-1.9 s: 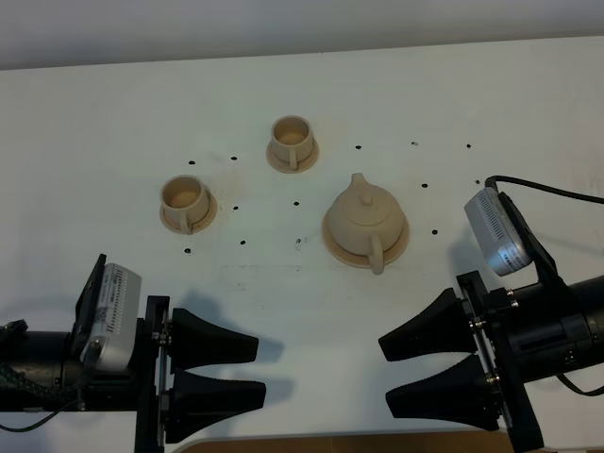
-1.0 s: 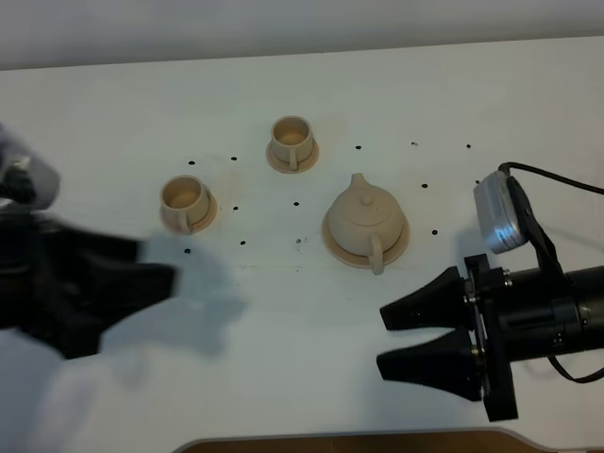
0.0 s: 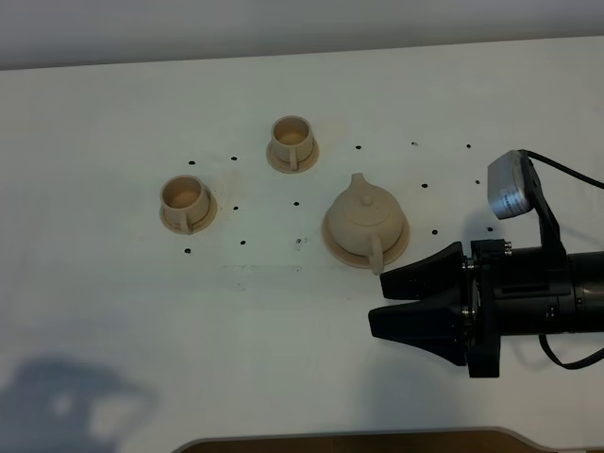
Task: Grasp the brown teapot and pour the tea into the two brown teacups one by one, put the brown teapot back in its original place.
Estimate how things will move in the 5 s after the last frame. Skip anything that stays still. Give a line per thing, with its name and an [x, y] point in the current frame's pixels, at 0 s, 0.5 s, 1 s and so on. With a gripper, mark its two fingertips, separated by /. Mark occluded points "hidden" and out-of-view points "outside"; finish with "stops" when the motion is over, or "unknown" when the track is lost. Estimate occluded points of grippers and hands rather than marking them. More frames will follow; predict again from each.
right gripper: [382, 287]/[371, 323] [381, 244]/[364, 267] [383, 213]/[358, 225] [392, 221]/[356, 229] [401, 228]/[354, 233] [404, 234]/[354, 239] [405, 240]/[356, 245] [406, 245]/[358, 252] [405, 251]/[361, 258] [391, 261]/[372, 264] [392, 259]/[378, 262]

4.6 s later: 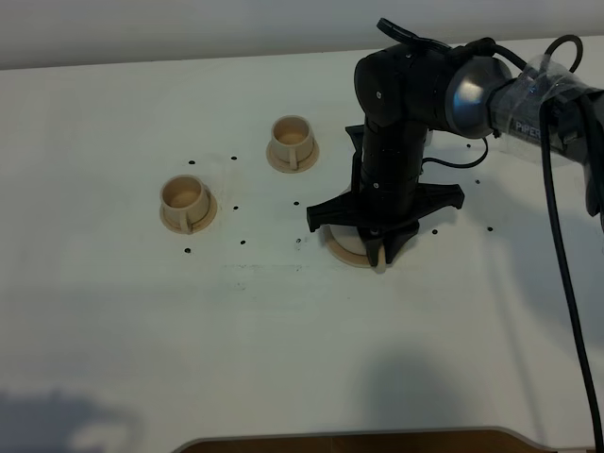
brown teapot: [366, 219] [368, 217] [368, 218] [367, 218] [367, 219] [367, 219] [368, 219] [369, 214] [368, 204] [346, 146] [340, 127]
right gripper: [389, 262]/[374, 265] [393, 258]/[378, 262] [396, 258]/[375, 263] [398, 258]/[369, 266] [402, 259]/[366, 270] [404, 251]/[373, 263] [398, 251]/[379, 259] [398, 246]/[383, 253] [398, 235]/[385, 242] [381, 176]/[369, 183] [380, 143]/[372, 150]

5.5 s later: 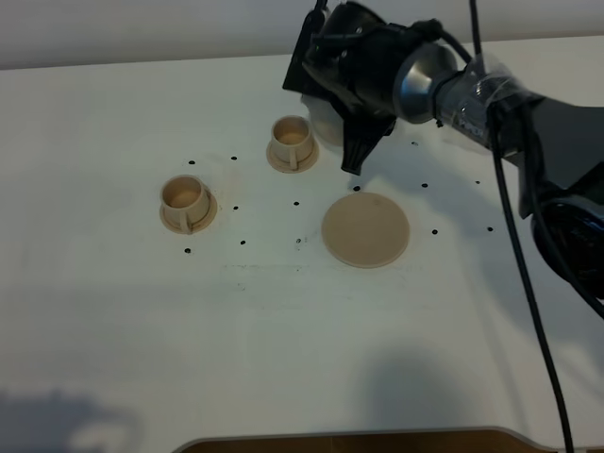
brown teapot: [342, 114] [343, 113] [342, 111] [338, 109] [336, 105] [334, 100] [331, 95] [327, 93] stops
right gripper: [386, 126]/[380, 135] [387, 115]/[385, 124] [388, 107]/[387, 117] [383, 94]/[385, 103] [377, 80]/[382, 89] [373, 67]/[380, 76] [368, 57]/[376, 67] [361, 52]/[369, 63] stops

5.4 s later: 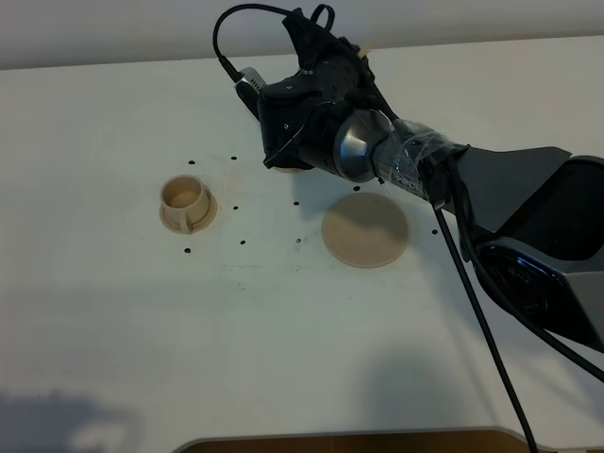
brown teapot: [326, 91] [333, 100] [336, 117] [333, 156] [331, 175] [273, 160] [236, 160] [221, 160] stops
right gripper: [357, 48]/[366, 59] [373, 76]/[377, 86] [378, 124]/[373, 133] [369, 177]/[359, 185] [367, 195]/[357, 204] [318, 184]/[310, 193] [280, 170]/[277, 179] [268, 158]/[268, 169] [271, 150]/[274, 161] [269, 140]/[274, 151] [267, 137]/[273, 148]

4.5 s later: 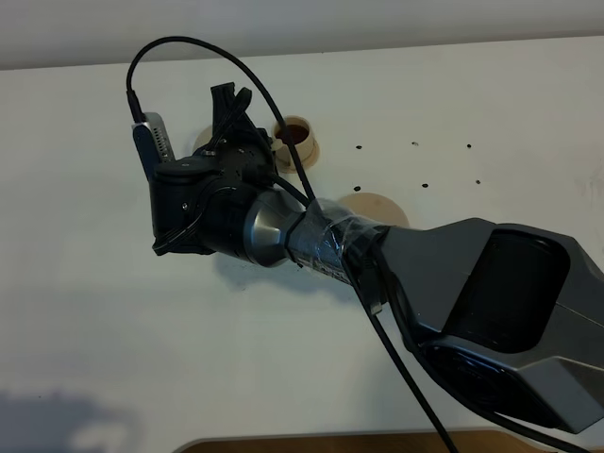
brown teapot: [225, 159] [225, 161] [222, 160] [217, 155] [215, 148] [212, 141] [210, 139] [204, 133] [200, 128] [197, 124] [195, 123]
right gripper: [269, 140]/[274, 151] [267, 137]/[273, 148] [258, 133]/[266, 144] [249, 125]/[259, 137] [243, 116]/[254, 127] [237, 106]/[249, 117] [232, 101]/[245, 112] [223, 93]/[236, 102] [215, 86]/[230, 93] [209, 81]/[224, 87] [205, 80]/[222, 86]

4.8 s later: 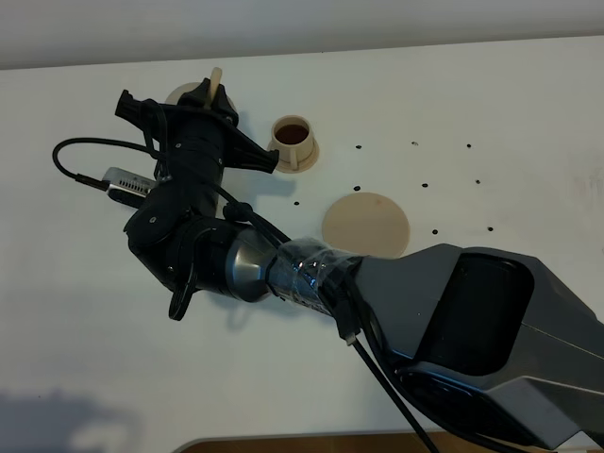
brown teapot: [196, 123] [193, 123] [191, 123] [205, 131] [204, 139] [213, 169] [238, 203] [296, 183] [345, 169] [355, 190] [364, 210]
right gripper: [207, 79]/[223, 86] [204, 80]/[220, 86] [201, 80]/[218, 87] [231, 95]/[243, 106] [244, 124]/[248, 135] [258, 178]/[254, 188] [282, 226]/[273, 235] [336, 213]/[325, 221] [382, 204]/[370, 212] [391, 223]/[379, 231] [399, 243]/[387, 250]

